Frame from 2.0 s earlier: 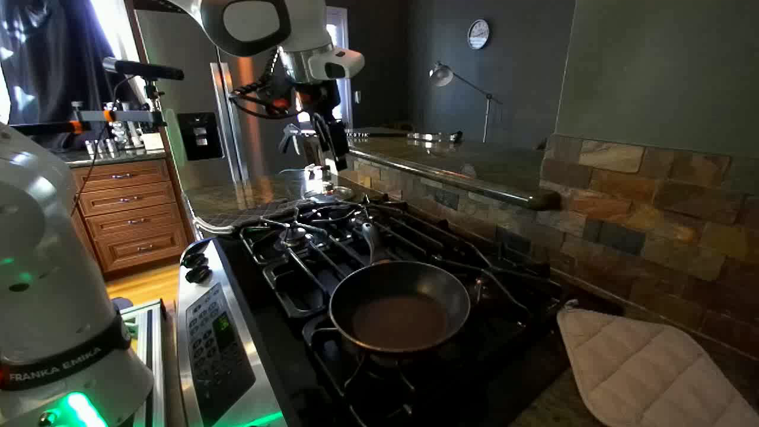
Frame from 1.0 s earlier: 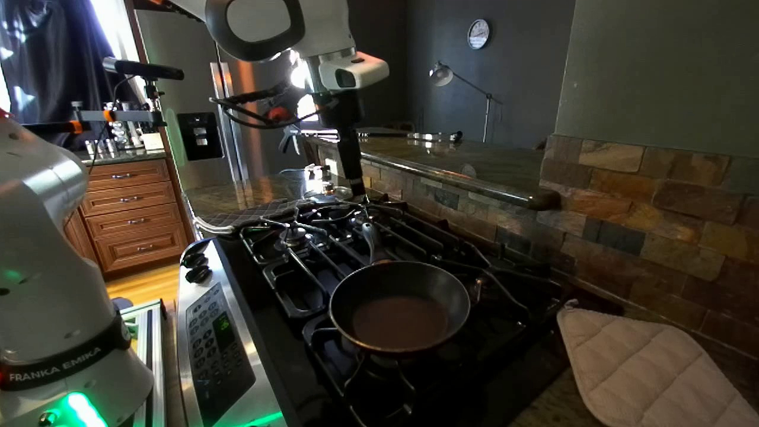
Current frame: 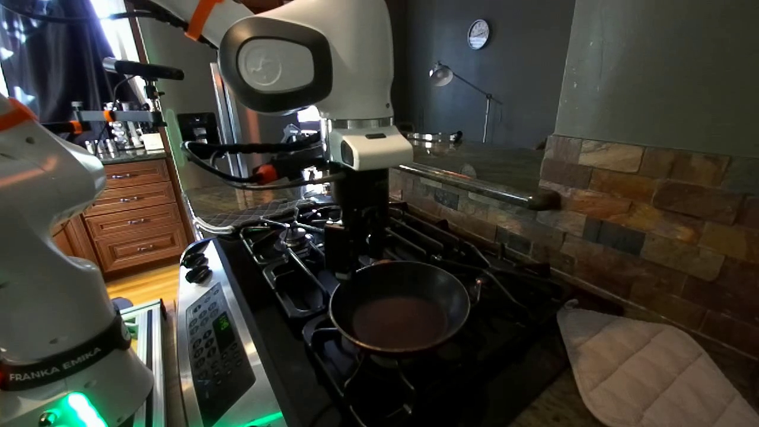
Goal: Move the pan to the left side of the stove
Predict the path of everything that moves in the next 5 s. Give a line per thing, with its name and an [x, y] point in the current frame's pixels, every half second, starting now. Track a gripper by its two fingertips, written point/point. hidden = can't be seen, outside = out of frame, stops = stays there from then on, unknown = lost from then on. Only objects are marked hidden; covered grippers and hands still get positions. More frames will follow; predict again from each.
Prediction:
black frying pan: [398, 304] [398, 304] [398, 304] [398, 304] [397, 301] [401, 293] [397, 274] [382, 263] [359, 254] [355, 246] [355, 246]
gripper: [351, 291]/[375, 260] [357, 327]/[380, 284] [370, 362]/[385, 311] [371, 375]/[383, 334] [379, 364]/[382, 350] [387, 353]/[389, 345] [388, 320]/[390, 314] [376, 302]/[376, 297] [356, 289]/[356, 285] [353, 275]/[353, 271] [353, 274]/[353, 270]

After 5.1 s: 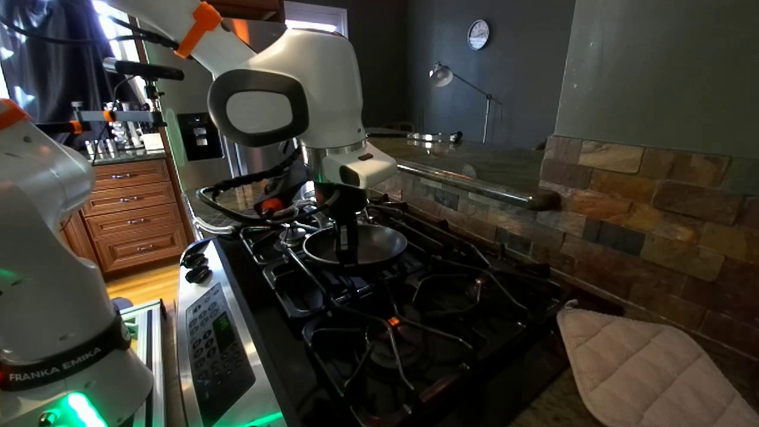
black frying pan: [355, 246] [354, 245] [347, 238] [335, 229] [323, 224] [310, 220] [303, 217] [294, 216] [288, 215] stops
gripper: [353, 274]/[353, 270] [353, 274]/[353, 270] [351, 264]/[350, 260] [337, 254]/[336, 251] [329, 247]/[328, 244] [319, 240]/[318, 237] [315, 237]/[313, 234] [310, 234]/[308, 232] [306, 232]/[304, 230] stops

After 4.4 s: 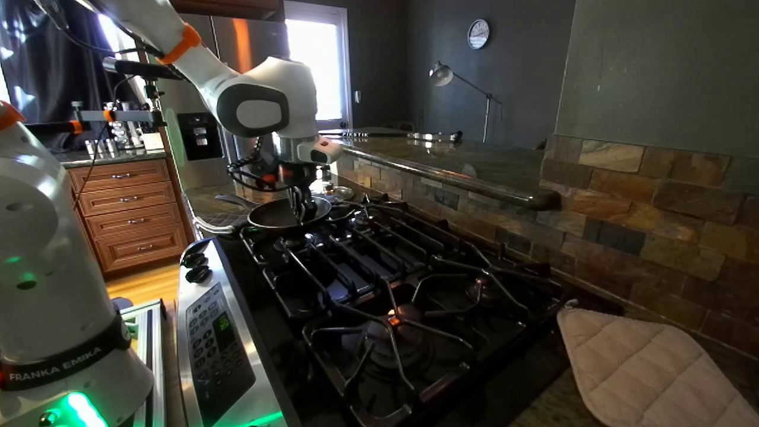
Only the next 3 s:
gripper: [305, 231]/[303, 229] [304, 231]/[302, 229] [302, 235]/[298, 230] [309, 239]/[297, 224] [315, 225]/[301, 209] [314, 196]/[298, 183] [312, 159]/[296, 153]

